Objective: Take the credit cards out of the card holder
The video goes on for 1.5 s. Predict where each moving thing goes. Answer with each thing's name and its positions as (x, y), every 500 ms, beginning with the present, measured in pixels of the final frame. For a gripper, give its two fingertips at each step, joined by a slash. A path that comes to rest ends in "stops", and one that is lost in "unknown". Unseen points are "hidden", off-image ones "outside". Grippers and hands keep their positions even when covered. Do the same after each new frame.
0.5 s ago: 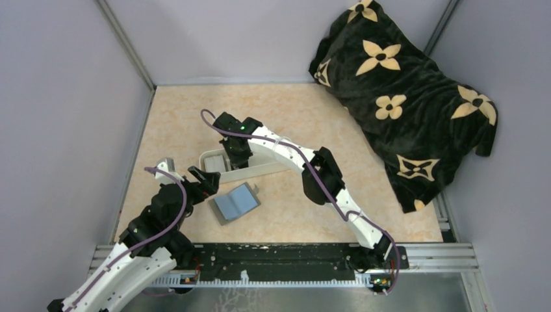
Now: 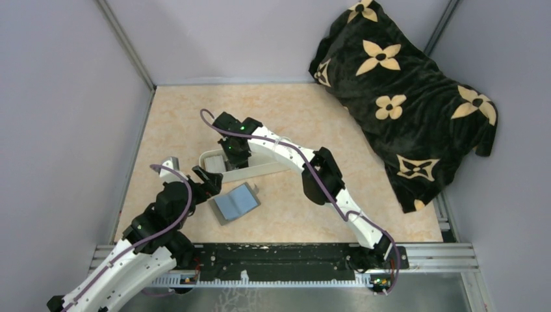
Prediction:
robot's left gripper: (201, 183)/(221, 174) (202, 183)/(221, 175) (209, 179)/(229, 172) (214, 173)/(233, 167)
robot's right gripper: (233, 168)/(235, 167) (232, 168)/(235, 167) (264, 141)/(269, 141) (299, 141)/(308, 142)

